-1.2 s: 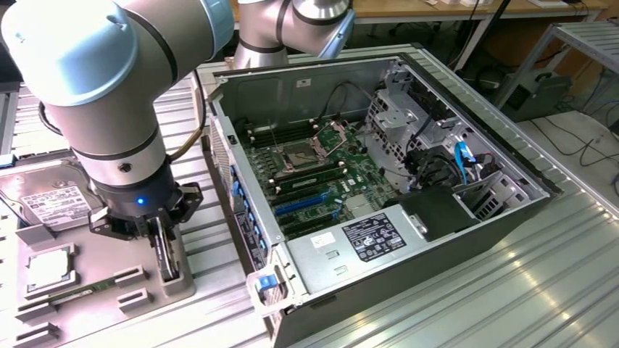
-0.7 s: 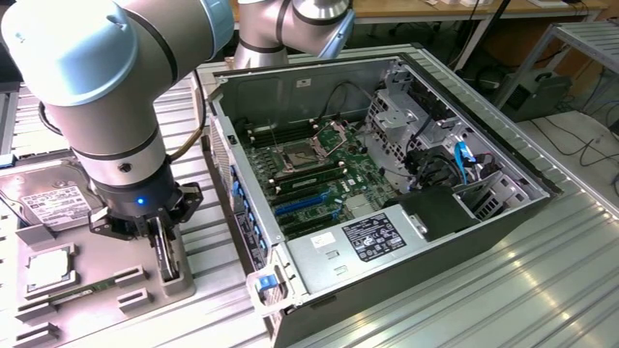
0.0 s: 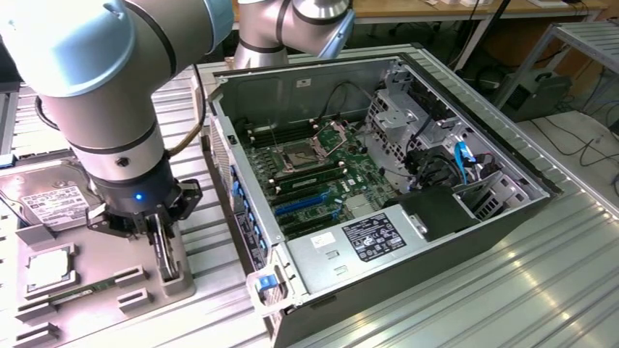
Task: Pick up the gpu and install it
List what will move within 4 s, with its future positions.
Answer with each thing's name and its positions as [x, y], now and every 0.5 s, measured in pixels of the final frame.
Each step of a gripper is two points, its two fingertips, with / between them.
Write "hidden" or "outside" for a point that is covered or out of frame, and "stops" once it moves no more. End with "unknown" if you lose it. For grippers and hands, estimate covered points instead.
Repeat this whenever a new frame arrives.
graphics card: [159, 237] [156, 231] [152, 224] [148, 217] [145, 209] [142, 203] [139, 196] [134, 184] [128, 172]
gripper: [169, 233]/[155, 238] [166, 226]/[152, 231] [164, 219]/[149, 223] [161, 212]/[146, 216] [158, 204]/[142, 209] [156, 194]/[139, 199] [155, 192]/[138, 197] [151, 179]/[133, 184] [145, 164]/[126, 169]

